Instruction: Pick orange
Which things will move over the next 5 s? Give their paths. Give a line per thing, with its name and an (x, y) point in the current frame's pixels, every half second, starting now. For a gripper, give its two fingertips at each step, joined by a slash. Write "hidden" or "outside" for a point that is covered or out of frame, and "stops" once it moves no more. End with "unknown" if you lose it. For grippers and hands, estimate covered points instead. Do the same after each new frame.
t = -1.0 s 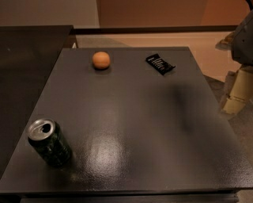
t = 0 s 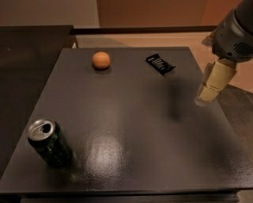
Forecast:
orange: (101, 60) (101, 60) (101, 60) (101, 60) (101, 60) (101, 60) (101, 60) (101, 60) (101, 60) (101, 60) (103, 54)
robot gripper: (200, 103)/(203, 43) (177, 91)/(187, 41) (156, 81)/(170, 44) (137, 74)/(152, 48) (121, 72)/(134, 49) (110, 71)/(123, 50) (102, 71)/(113, 52) (95, 71)/(106, 53) (91, 71)/(102, 53) (95, 68)/(101, 54) (99, 62)/(102, 49)

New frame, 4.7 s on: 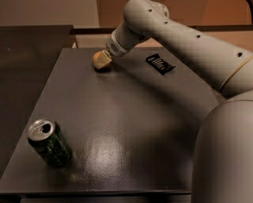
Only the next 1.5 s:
orange: (101, 60) (104, 51) (108, 41) (110, 35)
robot gripper: (96, 67)/(100, 55) (100, 59)/(104, 46) (104, 51)/(107, 37) (106, 46)/(109, 31)

